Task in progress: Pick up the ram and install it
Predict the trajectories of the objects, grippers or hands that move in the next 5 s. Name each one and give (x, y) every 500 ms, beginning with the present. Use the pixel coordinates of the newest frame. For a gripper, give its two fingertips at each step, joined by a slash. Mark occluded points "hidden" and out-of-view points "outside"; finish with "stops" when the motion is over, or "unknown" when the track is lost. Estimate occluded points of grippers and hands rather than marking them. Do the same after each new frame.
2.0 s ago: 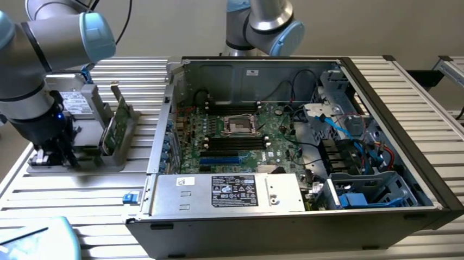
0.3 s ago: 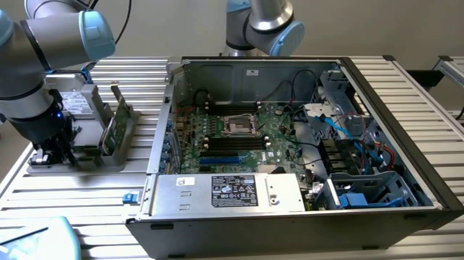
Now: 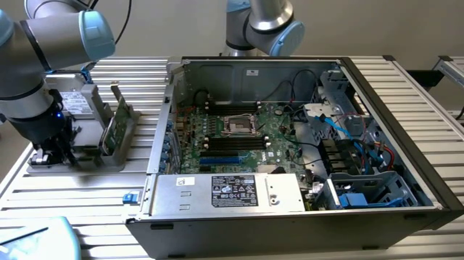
green RAM stick: (62, 159) (62, 159) (61, 157) (58, 153) (56, 147) (53, 141) (50, 135) (50, 129) (52, 121) (54, 114) (59, 108)
gripper: (68, 161)/(67, 162) (68, 161)/(67, 162) (67, 160)/(67, 162) (64, 156)/(64, 158) (60, 151)/(60, 152) (55, 144)/(55, 146) (55, 137)/(55, 139) (57, 129)/(56, 131) (60, 122)/(59, 123) (64, 115)/(63, 116) (68, 109)/(67, 110)

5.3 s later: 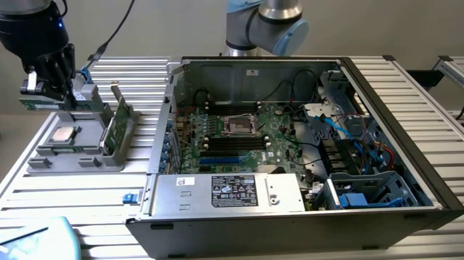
green RAM stick: (62, 105) (70, 101) (77, 97) (85, 93) (95, 90) (106, 86) (116, 82) (127, 79) (138, 75) (151, 71) (164, 70)
gripper: (71, 105)/(70, 107) (75, 100)/(74, 101) (82, 94)/(82, 95) (95, 92)/(94, 93) (107, 90)/(107, 92) (115, 90)/(115, 92) (126, 87)/(126, 88) (138, 81)/(137, 83) (149, 75)/(149, 77) (161, 71)/(161, 73) (175, 71)/(174, 72)

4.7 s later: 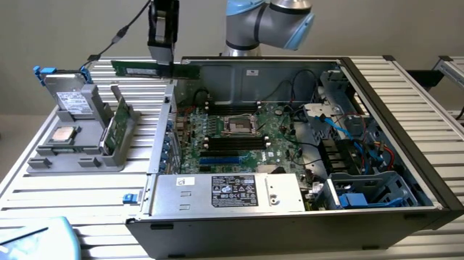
green RAM stick: (156, 70) (170, 70) (184, 70) (199, 69) (214, 69) (228, 70) (239, 74) (245, 78) (244, 84) (247, 88) (253, 90)
gripper: (167, 71)/(166, 72) (180, 71)/(180, 72) (194, 70)/(194, 72) (208, 70)/(208, 72) (222, 70)/(223, 72) (237, 71)/(237, 72) (250, 75)/(251, 76) (253, 79)/(253, 80) (252, 84)/(252, 85) (256, 88)/(256, 89) (260, 89)/(261, 91)

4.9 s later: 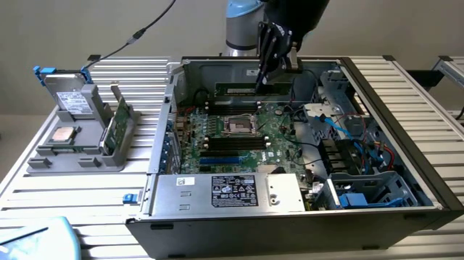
green RAM stick: (253, 90) (252, 90) (251, 91) (251, 92) (250, 95) (248, 98) (247, 101) (245, 103) (243, 105) (241, 107) (240, 109)
gripper: (260, 89)/(261, 91) (259, 90)/(260, 91) (258, 90)/(258, 91) (257, 92)/(257, 93) (256, 95)/(257, 96) (256, 98)/(256, 99) (254, 101)/(254, 103) (252, 104)/(252, 105) (249, 105)/(249, 107) (247, 107)/(248, 108) (246, 109)/(247, 110)

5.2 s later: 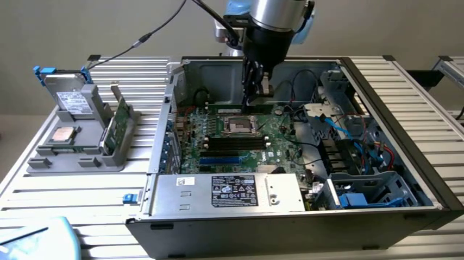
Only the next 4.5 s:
green RAM stick: (240, 110) (240, 113) (239, 116) (239, 119) (239, 122) (239, 125) (239, 128) (239, 130) (239, 133) (239, 134)
gripper: (246, 110)/(247, 111) (246, 113)/(246, 114) (246, 116)/(246, 117) (246, 119)/(246, 120) (246, 122)/(246, 123) (245, 125)/(246, 126) (245, 128)/(245, 129) (245, 130)/(245, 131) (244, 133)/(245, 134) (244, 135)/(244, 137)

